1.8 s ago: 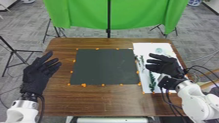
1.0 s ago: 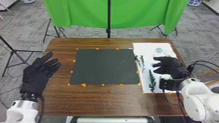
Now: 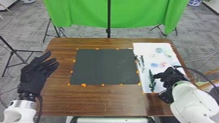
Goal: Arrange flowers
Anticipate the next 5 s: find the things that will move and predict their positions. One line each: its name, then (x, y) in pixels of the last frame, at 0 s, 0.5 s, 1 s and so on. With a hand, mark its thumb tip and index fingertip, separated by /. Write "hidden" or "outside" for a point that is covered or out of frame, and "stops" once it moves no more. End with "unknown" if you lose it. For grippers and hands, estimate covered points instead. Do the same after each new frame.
dark green leafy sprig: (152, 81) (152, 81) (152, 81) (152, 81) (152, 81) (152, 79) (141, 71) (120, 61) hidden hidden hidden
left black-gloved robot hand: (48, 74)/(59, 64) (49, 75)/(59, 64) (49, 75)/(60, 64) (50, 75)/(60, 64) (50, 75)/(60, 64) (48, 74)/(59, 63) (48, 70)/(59, 59) (48, 65)/(60, 54) (54, 55)/(68, 43) (58, 45)/(72, 32) (56, 42)/(71, 30)
right black-gloved robot hand: (162, 81)/(154, 77) (158, 84)/(151, 81) (154, 87)/(148, 85) (154, 86)/(148, 85) (153, 86)/(149, 85) (155, 84)/(151, 83) (143, 77)/(139, 76) (121, 68)/(117, 66) (104, 66)/(100, 65) (91, 69)/(87, 68) (86, 73)/(82, 72)

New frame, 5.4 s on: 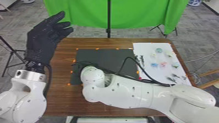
left black-gloved robot hand: (58, 42)/(73, 29) (58, 42)/(72, 29) (57, 41)/(72, 28) (57, 41)/(71, 28) (47, 42)/(62, 29) (38, 57)/(51, 43) (35, 63)/(48, 49) (35, 66)/(48, 52) (36, 66)/(48, 52) (37, 66)/(49, 53) (38, 67)/(50, 54)
right black-gloved robot hand: (86, 79)/(82, 77) (88, 78)/(84, 76) (89, 78)/(86, 76) (89, 77)/(84, 75) (91, 72)/(85, 69) (110, 60)/(103, 55) (140, 62)/(133, 57) (171, 68)/(164, 64) (179, 79)/(173, 75) (184, 87)/(179, 84) (183, 86)/(178, 84)

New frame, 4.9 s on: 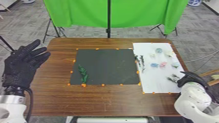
olive green branching sprig: (178, 81) (177, 80) (171, 69) (136, 62) (107, 58) (101, 66) (97, 72) (96, 74) stops
left black-gloved robot hand: (38, 67)/(50, 54) (38, 67)/(50, 54) (37, 67)/(49, 54) (38, 62)/(51, 49) (40, 57)/(54, 44) (44, 52)/(58, 38) (47, 49)/(60, 35) (47, 49)/(60, 36) (45, 51)/(59, 37) (44, 53)/(58, 40) (44, 54)/(58, 41)
right black-gloved robot hand: (183, 86)/(178, 85) (183, 84)/(179, 82) (178, 74)/(174, 72) (143, 64)/(139, 62) (113, 57)/(109, 55) (107, 66)/(104, 63) (104, 72)/(101, 70) (104, 75)/(99, 72) (102, 75)/(94, 69) (115, 76)/(108, 71) (112, 77)/(105, 73)

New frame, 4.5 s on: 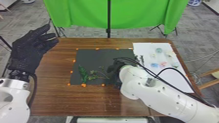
left black-gloved robot hand: (44, 53)/(58, 40) (44, 54)/(58, 41) (44, 54)/(58, 41) (44, 54)/(57, 41) (44, 55)/(57, 42) (44, 54)/(58, 40) (46, 53)/(60, 39) (47, 52)/(61, 39) (46, 54)/(59, 41) (43, 59)/(56, 46) (44, 60)/(57, 47)
right black-gloved robot hand: (115, 76)/(108, 71) (112, 77)/(105, 73) (109, 79)/(102, 75) (106, 80)/(99, 77) (100, 76)/(92, 72) (93, 79)/(87, 76) (95, 79)/(90, 77) (96, 77)/(91, 75) (96, 75)/(89, 70) (121, 57)/(113, 52) (138, 61)/(132, 57)

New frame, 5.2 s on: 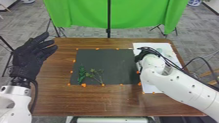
thin forked dark sprig: hidden hidden hidden hidden (140, 55) (127, 62) (120, 74) stops
left black-gloved robot hand: (44, 60)/(57, 47) (45, 60)/(58, 47) (45, 59)/(58, 46) (45, 60)/(58, 47) (45, 60)/(58, 48) (44, 60)/(57, 48) (44, 60)/(57, 48) (45, 60)/(58, 48) (45, 61)/(58, 48) (44, 62)/(57, 49) (53, 59)/(66, 46)
right black-gloved robot hand: (141, 63)/(136, 60) (142, 64)/(137, 62) (143, 64)/(139, 62) (144, 61)/(140, 59) (140, 58)/(136, 56) (127, 65)/(123, 62) (121, 76)/(117, 73) (120, 77)/(116, 74) (121, 76)/(116, 73) (123, 74)/(116, 71) (132, 61)/(125, 56)

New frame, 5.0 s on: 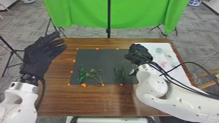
left black-gloved robot hand: (53, 59)/(66, 46) (49, 60)/(61, 48) (42, 64)/(55, 51) (31, 73)/(42, 59) (34, 72)/(46, 58) (35, 70)/(47, 56) (43, 56)/(57, 42) (52, 38)/(66, 25) (55, 33)/(71, 19) (54, 31)/(69, 17) (55, 31)/(70, 17)
right black-gloved robot hand: (132, 61)/(125, 56) (143, 63)/(136, 59) (152, 66)/(146, 62) (155, 68)/(150, 66) (155, 68)/(151, 66) (151, 65)/(147, 63) (116, 59)/(112, 56) (87, 71)/(83, 68) (81, 64)/(77, 60) (73, 66)/(69, 63) (74, 67)/(70, 64)

